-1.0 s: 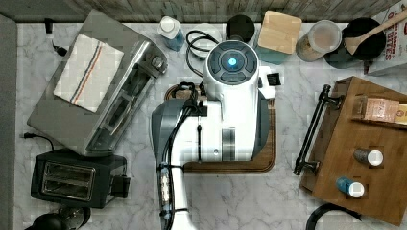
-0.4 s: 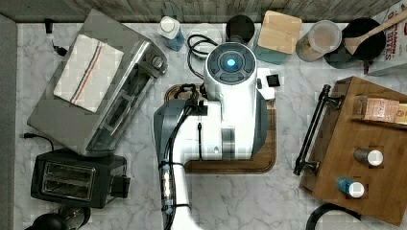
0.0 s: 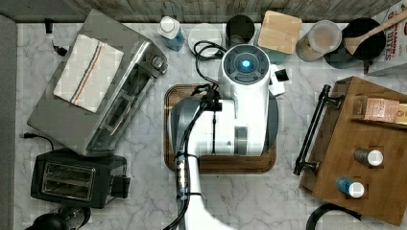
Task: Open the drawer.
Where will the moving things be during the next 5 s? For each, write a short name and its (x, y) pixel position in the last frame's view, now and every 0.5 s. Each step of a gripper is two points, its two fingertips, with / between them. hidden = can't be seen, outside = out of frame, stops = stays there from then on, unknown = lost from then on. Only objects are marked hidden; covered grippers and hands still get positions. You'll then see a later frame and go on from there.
wooden drawer with black handle: (357, 145) (357, 145) (357, 145) (357, 145) (357, 145) (357, 145) (357, 145) (357, 145) (356, 144) (344, 140) (322, 132)
robot gripper: (225, 91)/(253, 90) (270, 99)/(297, 95) (310, 110)/(337, 106) (312, 110)/(339, 110) (300, 105)/(327, 109) (301, 110)/(327, 115) (301, 115)/(327, 121) (305, 118)/(324, 124) (310, 120)/(319, 123) (297, 115)/(305, 118) (272, 107)/(280, 110)

